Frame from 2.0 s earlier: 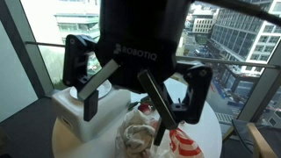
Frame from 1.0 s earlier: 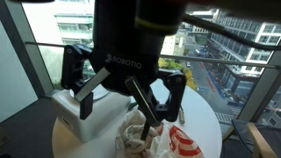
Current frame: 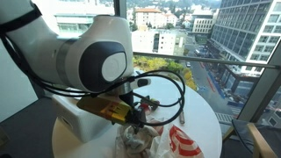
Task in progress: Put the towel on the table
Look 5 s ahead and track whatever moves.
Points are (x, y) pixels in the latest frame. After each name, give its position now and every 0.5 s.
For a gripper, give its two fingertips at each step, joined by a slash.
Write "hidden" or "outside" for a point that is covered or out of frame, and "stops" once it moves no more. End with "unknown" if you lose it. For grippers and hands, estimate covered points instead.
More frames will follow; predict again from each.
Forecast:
white towel: (139, 139) (139, 139) (139, 140) (139, 142) (142, 139) (117, 131) (73, 122) (42, 127) (56, 137) (79, 137) (90, 134)
pink printed cloth: (156, 138) (156, 138) (156, 139) (157, 140) (156, 141) (155, 142) (153, 142) stops
gripper: (136, 132)/(115, 124) (144, 134)/(128, 125) (145, 137)/(135, 130) (145, 140)/(143, 138) (146, 136)/(144, 134) (141, 105)/(138, 104) (91, 83)/(88, 81) (32, 101)/(27, 99) (60, 119)/(56, 118) (85, 118)/(81, 119) (98, 115)/(95, 116)

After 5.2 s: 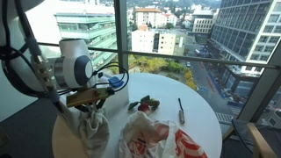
white towel: (94, 133) (102, 125) (114, 122) (117, 123) stops
pink printed cloth: (151, 142) (151, 142) (151, 142) (151, 142) (151, 142) (151, 142) (151, 143) (152, 144) (153, 147) (157, 149) (162, 151)
white and red plastic bag: (159, 141) (159, 141) (159, 141) (159, 141) (159, 141) (159, 141) (159, 141) (159, 141) (160, 144) (161, 146) (163, 147)
gripper: (96, 115)/(93, 116) (106, 106)/(103, 107) (123, 101)/(114, 106) (151, 114)/(132, 120) (169, 140)/(148, 137) (162, 150)/(144, 141) (155, 150)/(138, 139) (158, 145)/(142, 137) (167, 156)/(150, 149) outside outside

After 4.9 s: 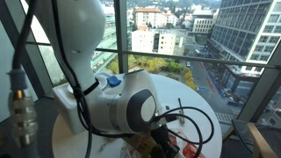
pink printed cloth: (161, 151) (167, 149) (171, 138) (170, 123) (160, 104) (140, 84) (81, 95) (61, 133) (87, 140) (104, 137) (112, 139)
white and red plastic bag: (162, 147) (168, 145) (170, 143) (171, 143) stops
gripper: outside (176, 140)/(174, 138) (179, 112)/(177, 110) (177, 89)/(174, 88) (169, 70)/(166, 70) (144, 50)/(141, 51) (64, 53)/(60, 52) (61, 100)/(57, 100) (91, 115)/(88, 115) (117, 103)/(115, 104) (128, 105)/(116, 108)

